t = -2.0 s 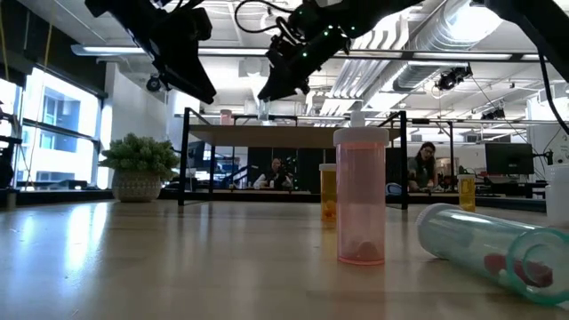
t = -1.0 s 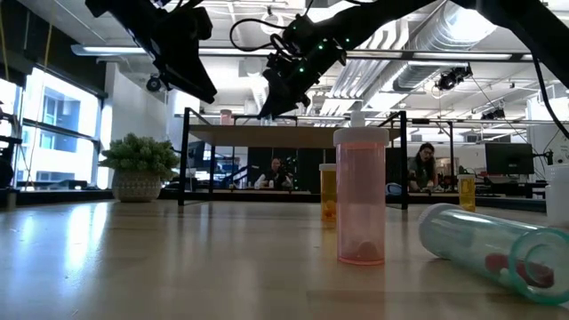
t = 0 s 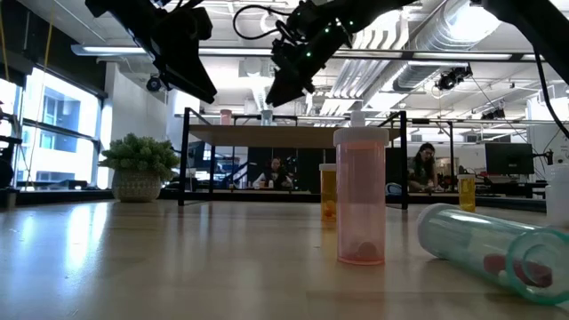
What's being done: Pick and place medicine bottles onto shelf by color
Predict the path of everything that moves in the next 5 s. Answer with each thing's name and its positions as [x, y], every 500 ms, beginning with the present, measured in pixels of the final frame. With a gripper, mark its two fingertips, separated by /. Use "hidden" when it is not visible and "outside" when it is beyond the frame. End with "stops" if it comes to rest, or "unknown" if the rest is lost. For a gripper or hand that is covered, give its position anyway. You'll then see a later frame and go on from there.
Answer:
robot's left gripper: [212, 101]/[215, 95] [210, 103]/[212, 98] [209, 104]/[212, 98] [213, 100]/[216, 94] [248, 85]/[247, 73] [271, 119]/[268, 109] [296, 168]/[298, 165] [311, 192]/[318, 192] [323, 199]/[332, 198] [333, 210]/[343, 210] [334, 211]/[340, 211]
robot's right gripper: [267, 101]/[273, 104] [290, 68]/[293, 75] [331, 45]/[331, 55] [380, 55]/[381, 68] [389, 51]/[393, 62] [390, 49]/[393, 61] stops

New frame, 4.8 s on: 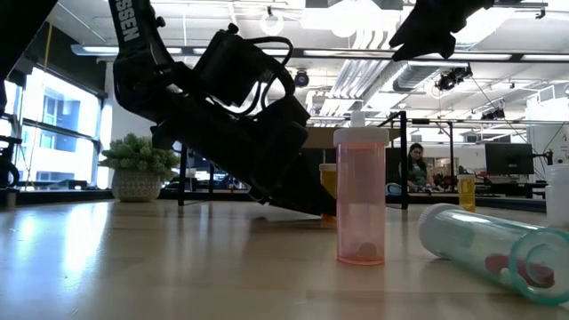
orange pill bottle: [330, 193] [330, 192] [315, 158] [301, 124] [289, 105] [285, 109] [284, 111] [287, 106] [290, 102] stops
robot's left gripper: [333, 211]/[341, 212] [335, 211]/[340, 211] [336, 167]/[339, 165] [302, 134]/[304, 133] [292, 117]/[294, 115] [284, 126]/[286, 125] [284, 127]/[285, 126] [287, 123]/[289, 121] [292, 116]/[295, 114] stops
robot's right gripper: [389, 48]/[392, 60] [385, 40]/[388, 54] [373, 36]/[375, 51] outside outside [296, 31]/[298, 39] [284, 65]/[284, 73] [283, 81]/[283, 88] stops

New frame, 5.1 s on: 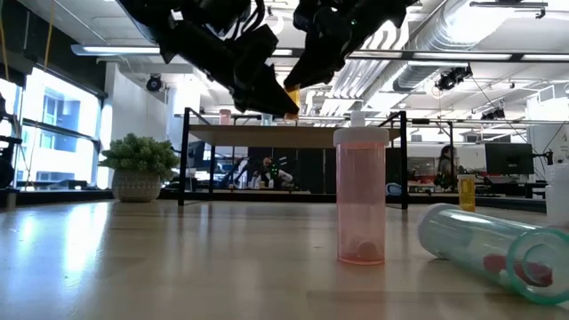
orange pill bottle: [292, 100] [301, 96] [310, 93] [317, 93] [315, 105] [314, 117] stops
robot's left gripper: [292, 114]/[296, 112] [280, 123]/[288, 120] [260, 100]/[268, 95] [252, 99]/[259, 94] stops
robot's right gripper: [285, 87]/[286, 91] [290, 90]/[292, 94] [294, 71]/[297, 74] [312, 82]/[316, 85] [307, 111]/[310, 113] [306, 115]/[310, 118] [306, 116]/[310, 118] [306, 116]/[310, 118] [307, 117]/[312, 120] [306, 115]/[314, 120] [306, 97]/[314, 102]

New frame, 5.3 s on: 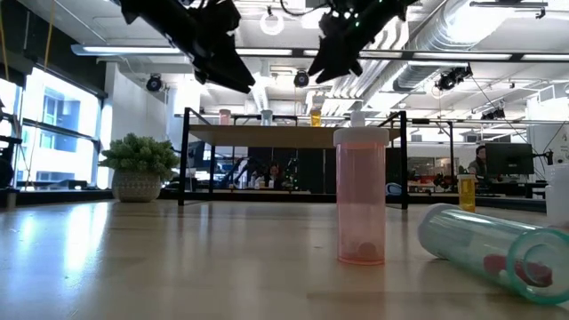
robot's left gripper: [248, 90]/[253, 85] [239, 91]/[242, 86] [238, 90]/[242, 85] [239, 87]/[242, 78] [235, 74]/[235, 57] [216, 51]/[211, 22] [202, 35]/outside stops
robot's right gripper: [309, 73]/[316, 81] [338, 52]/[340, 63] [395, 76]/[398, 89] [460, 91]/[466, 103] [490, 100]/[497, 108] [507, 102]/[510, 110] [551, 92]/[550, 104] outside outside outside outside

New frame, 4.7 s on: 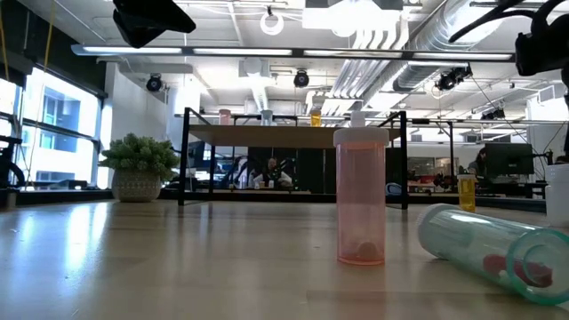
white medicine bottle: [562, 194] [562, 194] [559, 194] [558, 185] [465, 116] [390, 74] [378, 72] [373, 90] [365, 112] stops
robot's left gripper: [200, 34]/outside [200, 34]/outside [200, 34]/outside [203, 36]/outside [219, 47]/[223, 29] [227, 60]/[235, 48] [237, 72]/[244, 64] [242, 83]/[248, 77] [238, 90]/[245, 85] stops
robot's right gripper: outside [565, 168]/[567, 172] [560, 181]/[565, 184] [561, 172]/[565, 178] [458, 94]/[465, 106] [379, 58]/[387, 66] [372, 62]/[380, 67] [366, 92]/[374, 96] [363, 104]/[370, 107] [364, 108]/[370, 111] [364, 109]/[371, 111]

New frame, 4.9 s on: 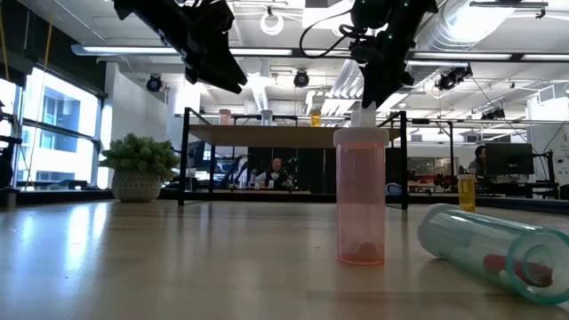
robot's left gripper: [239, 90]/[245, 84] [239, 91]/[245, 85] [239, 91]/[245, 85] [237, 85]/[241, 80] [227, 85]/[230, 76] [203, 87]/[200, 73] [148, 75]/[139, 52] [55, 57]/[50, 10] outside outside outside
robot's right gripper: [365, 109]/[371, 111] [363, 108]/[371, 111] [356, 105]/[364, 108] [352, 100]/[360, 104] [342, 80]/[348, 84] [334, 58]/[338, 65] [337, 21]/[341, 34] outside/[354, 14] outside/[359, 11] [356, 2]/[358, 21] [354, 16]/[357, 33]

